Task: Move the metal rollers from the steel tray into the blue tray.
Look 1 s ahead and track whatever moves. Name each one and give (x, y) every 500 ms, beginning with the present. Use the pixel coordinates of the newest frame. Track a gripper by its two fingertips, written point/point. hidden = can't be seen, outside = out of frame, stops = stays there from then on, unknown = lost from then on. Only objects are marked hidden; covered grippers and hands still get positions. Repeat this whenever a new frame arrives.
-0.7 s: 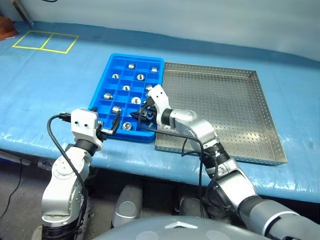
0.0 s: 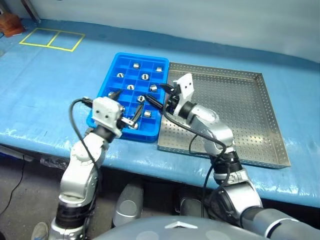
left gripper: (122, 90)/(144, 101) (142, 89)/(165, 101) (147, 94)/(167, 108)
right gripper: (145, 95)/(159, 85) (178, 103)/(197, 94) (184, 106)/(203, 97)

